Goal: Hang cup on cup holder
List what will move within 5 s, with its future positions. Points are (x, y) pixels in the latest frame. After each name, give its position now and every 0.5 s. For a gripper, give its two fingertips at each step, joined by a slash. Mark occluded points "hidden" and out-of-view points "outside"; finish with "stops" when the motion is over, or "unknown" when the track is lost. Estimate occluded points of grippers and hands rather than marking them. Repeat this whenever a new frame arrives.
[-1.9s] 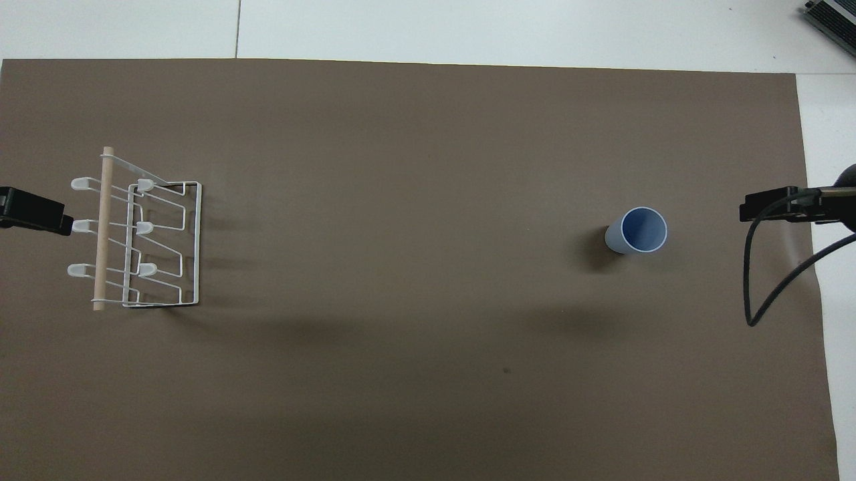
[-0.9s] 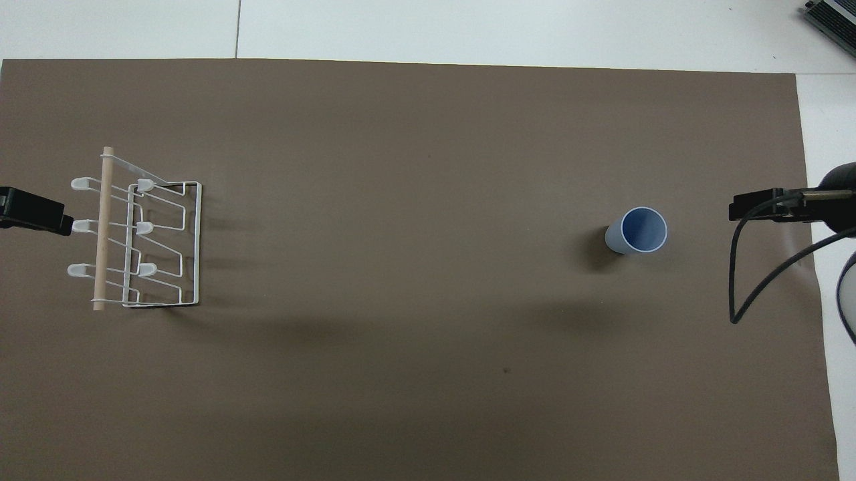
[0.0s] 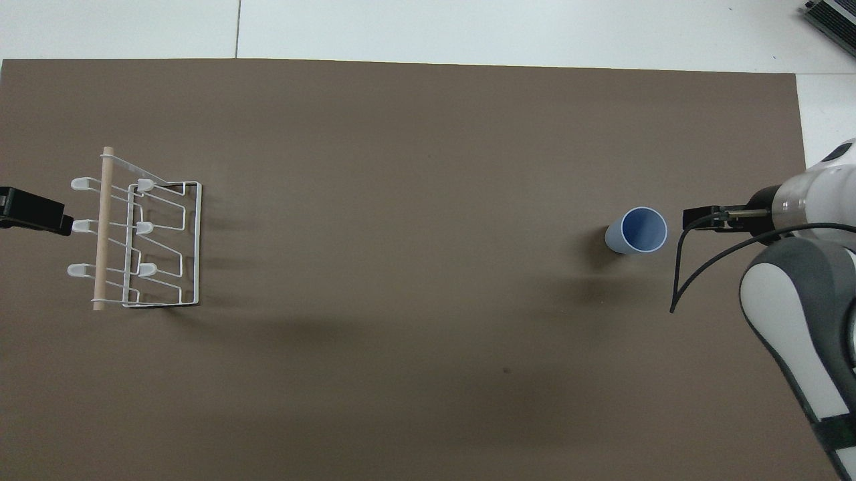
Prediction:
blue plastic cup: (637, 231) (637, 231) (637, 231) (637, 231) (637, 231) (637, 229) (653, 212) (678, 208) (699, 207) (677, 210) (560, 220)
robot's right gripper: (746, 224)/(687, 223) (714, 218)/(662, 217) (686, 227)/(636, 226) (682, 231)/(633, 230) (669, 231)/(642, 230) (657, 230)/(654, 230) (675, 213)/(672, 213) (702, 204)/(699, 204) (728, 208)/(724, 208) (706, 206)/(702, 206) (589, 203)/(585, 203)

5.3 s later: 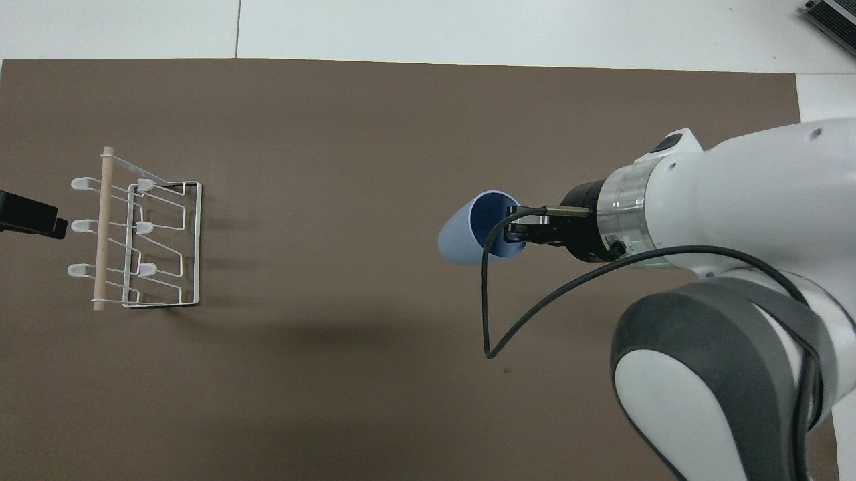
blue plastic cup: (481, 227) (412, 245) (332, 255) (291, 248) (284, 242) (279, 236) (280, 238) (279, 238) (261, 236) (195, 226) (116, 212)
robot's left gripper: (55, 230)/outside (80, 237)/(15, 213) (154, 243)/(115, 189) (206, 266)/(191, 195) (248, 286)/(240, 214) (275, 282)/(263, 211) (282, 270)/(272, 210) (283, 271)/(273, 212) (257, 267)/(249, 209) (179, 251)/(175, 193) (87, 237)/(83, 179)
robot's right gripper: (509, 234)/(506, 234) (440, 254)/(437, 253) (359, 274)/(356, 272) (320, 268)/(317, 266) (313, 263)/(310, 261) (311, 258)/(308, 255) (311, 259)/(308, 256) (314, 257)/(308, 251) (335, 260)/(307, 223) (365, 225)/(335, 192) (466, 196)/(429, 184)

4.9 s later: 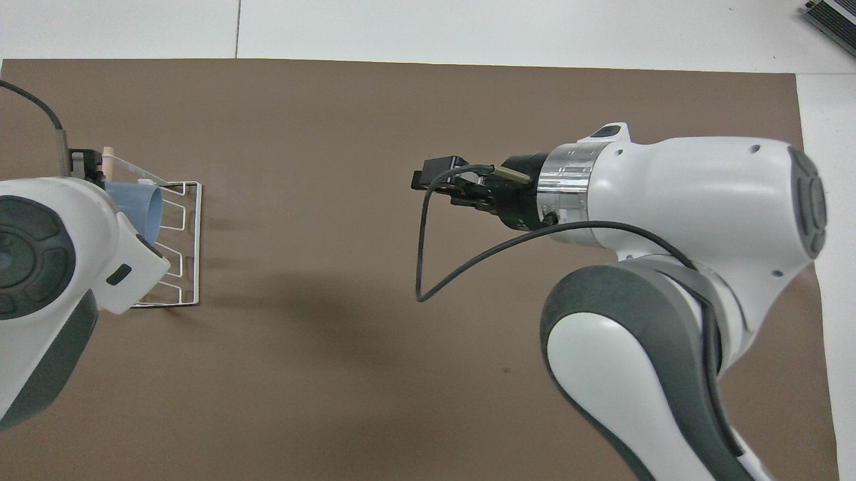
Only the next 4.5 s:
blue plastic cup: (126, 214) (37, 202) hidden (74, 152) hidden hidden hidden (162, 195) stops
robot's left gripper: (96, 239)/(92, 181) (50, 229)/(44, 174) (65, 209)/(63, 158) (72, 182)/(76, 132) (74, 188)/(79, 127) (79, 206)/(67, 144) (117, 264)/(65, 221) (131, 263)/(64, 242) (102, 244)/(28, 240) (71, 235)/outside
robot's right gripper: (452, 196)/(416, 181) (592, 208)/(546, 211) (707, 218)/(658, 224) (741, 227)/(689, 229) (779, 224)/(708, 229) stops

